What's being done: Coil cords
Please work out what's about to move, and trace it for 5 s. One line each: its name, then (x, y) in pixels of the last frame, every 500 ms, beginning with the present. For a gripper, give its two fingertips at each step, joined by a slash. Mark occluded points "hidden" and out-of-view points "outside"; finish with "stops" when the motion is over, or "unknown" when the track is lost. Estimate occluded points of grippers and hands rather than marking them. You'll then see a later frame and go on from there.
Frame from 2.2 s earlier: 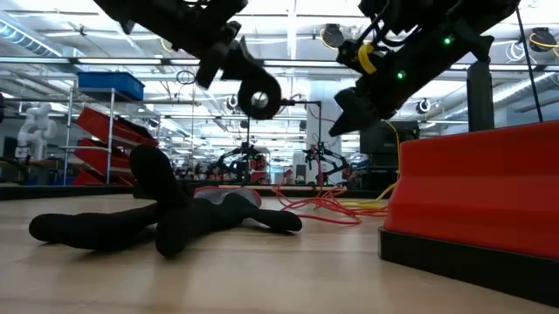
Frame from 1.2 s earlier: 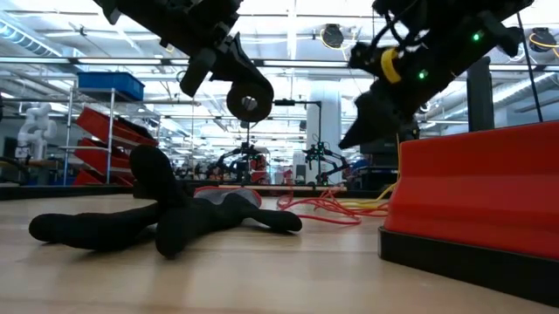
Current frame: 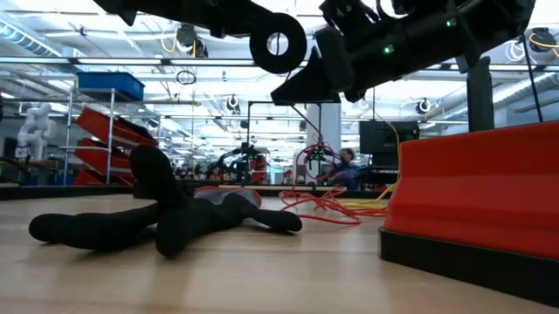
black spool: (278, 44) (273, 59) (274, 88) (295, 67) (275, 100) (254, 133) (247, 137) (242, 142) (227, 181) (220, 191) (219, 192)
red cord: (321, 192) (322, 191) (325, 188) (325, 189) (326, 195) (327, 200) stops
robot's left gripper: (288, 26)/(288, 26) (280, 55)/(280, 55) (283, 72)/(283, 72) (301, 42)/(301, 42) (282, 99)/(282, 99) (261, 122)/(261, 122) (242, 133)/(242, 133) (248, 126)/(248, 125) (228, 169)/(229, 169) (227, 166)/(226, 170) (215, 170)/(209, 181)
robot's right gripper: (275, 97)/(282, 98) (293, 111)/(293, 111) (283, 73)/(283, 73) (301, 118)/(301, 118) (330, 141)/(330, 141) (326, 151)/(327, 150) (331, 154)/(334, 149) (339, 134)/(341, 127) (340, 77)/(342, 74) (343, 51)/(345, 51) (348, 61)/(350, 61)

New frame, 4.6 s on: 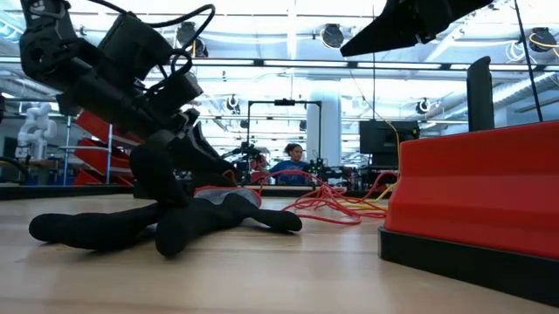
robot's left gripper: (225, 167)/(223, 173) (215, 168)/(208, 179) (209, 123)/(205, 133) (178, 22)/(179, 22) (143, 2)/outside (128, 13)/(134, 12) (128, 17)/(134, 18) (136, 9)/outside outside outside outside
robot's right gripper: (344, 52)/(346, 52) (352, 68)/(353, 67) (380, 103)/(381, 97) (410, 77)/(410, 74) (447, 81)/(442, 81) (418, 35)/(420, 35) outside outside outside outside outside

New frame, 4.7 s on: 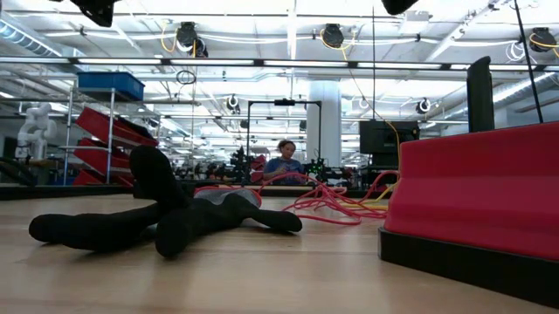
robot's left gripper: outside (160, 12)/(150, 2) (177, 28)/(172, 22) (184, 30)/(184, 26) (192, 31)/(194, 26) (194, 35)/(197, 31) stops
robot's right gripper: outside outside outside outside outside outside (301, 22)/(311, 19) (304, 14)/(314, 11) outside outside outside

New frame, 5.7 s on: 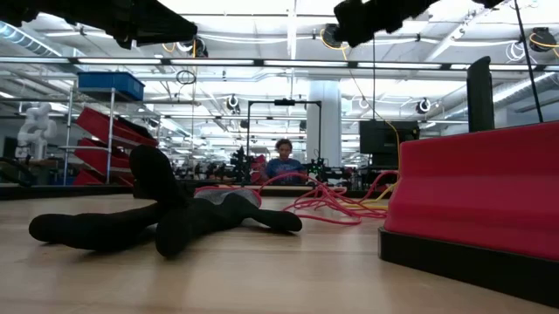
robot's left gripper: (194, 35)/(197, 31) (194, 35)/(197, 31) (194, 35)/(197, 31) (194, 34)/(197, 30) (198, 22)/(201, 16) (205, 21)/(210, 16) (216, 26)/(222, 23) (219, 69)/(223, 69) (211, 93)/(214, 92) (212, 81)/(208, 73) outside
robot's right gripper: (336, 38)/(346, 33) outside/(294, 1) outside (335, 57)/(325, 70) (346, 39)/(341, 46) outside outside (291, 46)/(296, 52) (283, 103)/(287, 104) (282, 119)/(286, 119) (282, 118)/(286, 118)

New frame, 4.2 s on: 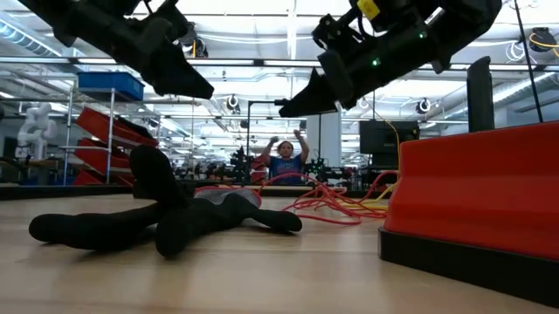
robot's left gripper: (211, 97)/(212, 93) (227, 38)/(223, 31) outside (196, 60)/(195, 61) (166, 122)/(162, 121) (224, 45)/(221, 38) outside (196, 25)/(205, 31) (231, 38)/(237, 38) (218, 101)/(218, 99) (192, 138)/(190, 134)

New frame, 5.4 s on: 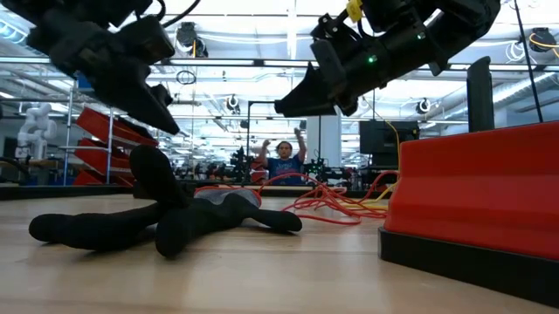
black spool: (218, 192) (218, 192) (218, 192) (218, 192) (222, 191) (228, 182) (234, 127) (238, 123) (242, 121) (244, 114) (248, 76)
robot's left gripper: (177, 133)/(168, 128) (195, 158)/(186, 168) (205, 172)/(198, 187) (218, 174)/(214, 189) (220, 178)/(218, 189) (222, 171)/(222, 171) (227, 113)/(227, 113) (230, 109)/(230, 109) (234, 109)/(233, 110) (244, 98)/(243, 98) (248, 78)/(248, 78)
robot's right gripper: (278, 109)/(284, 113) (273, 138)/(278, 141) (264, 136)/(270, 140) (264, 136)/(270, 139) (264, 136)/(270, 139) (271, 150)/(276, 150) (263, 134)/(267, 135) (260, 126)/(260, 127) (260, 125)/(260, 125) (258, 118)/(258, 118) (260, 110)/(262, 111)

